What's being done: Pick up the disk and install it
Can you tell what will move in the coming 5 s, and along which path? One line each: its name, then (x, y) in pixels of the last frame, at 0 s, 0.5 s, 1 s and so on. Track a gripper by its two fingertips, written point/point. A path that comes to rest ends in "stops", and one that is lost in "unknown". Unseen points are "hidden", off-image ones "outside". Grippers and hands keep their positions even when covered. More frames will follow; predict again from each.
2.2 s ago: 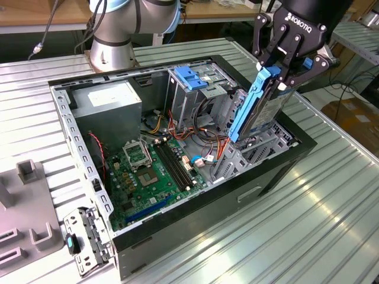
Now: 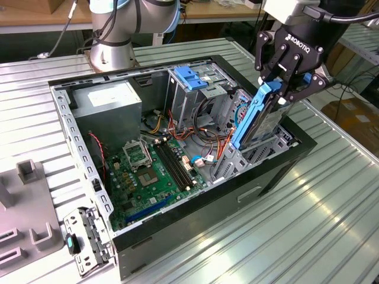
hard disk in blue caddy: (269, 113) (269, 114) (268, 115) (268, 116) (268, 116) (268, 118) (267, 119) (266, 121) (266, 122) (247, 152) (243, 157)
gripper: (262, 98)/(272, 109) (262, 99)/(272, 110) (261, 100)/(272, 111) (261, 101)/(271, 112) (261, 101)/(271, 112) (261, 102)/(271, 113) (260, 104)/(270, 115) (259, 106)/(269, 117) (259, 108)/(269, 118) stops

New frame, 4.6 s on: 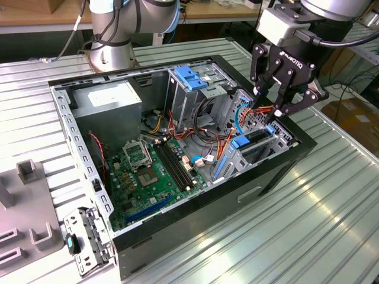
gripper: (258, 107)/(271, 120) (258, 108)/(270, 121) (259, 116)/(264, 121) (260, 121)/(260, 122) (260, 121)/(261, 122) (261, 121)/(261, 122) (261, 121)/(261, 121) (261, 121)/(261, 121) (261, 121)/(261, 121) (264, 120)/(264, 120) (270, 118)/(270, 118)

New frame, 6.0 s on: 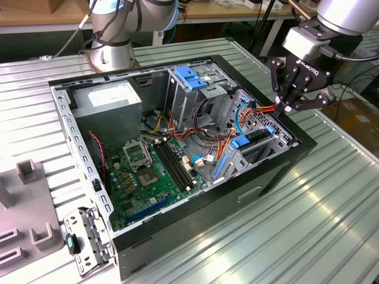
gripper: (279, 114)/(279, 114) (282, 112)/(283, 112) (283, 110)/(284, 110) (282, 108)/(283, 108) (282, 108)/(282, 108) (281, 108)/(282, 108) (281, 108)/(281, 108) (281, 108)/(281, 108) (283, 106)/(283, 106) (282, 103)/(287, 106) (281, 102)/(286, 106)

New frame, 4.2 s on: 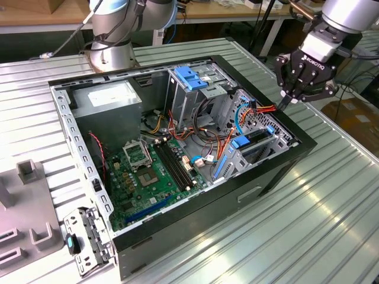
gripper: (284, 105)/(284, 106) (281, 102)/(287, 106) (280, 103)/(286, 106) (280, 103)/(285, 106) (279, 104)/(285, 107) (277, 104)/(286, 107) (276, 104)/(285, 107) (275, 103)/(284, 106) (274, 104)/(283, 106) stops

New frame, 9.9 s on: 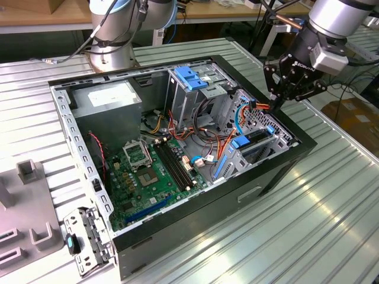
gripper: (273, 106)/(275, 107) (270, 106)/(273, 107) (270, 107)/(273, 108) (269, 107)/(272, 108) (268, 107)/(271, 109) stops

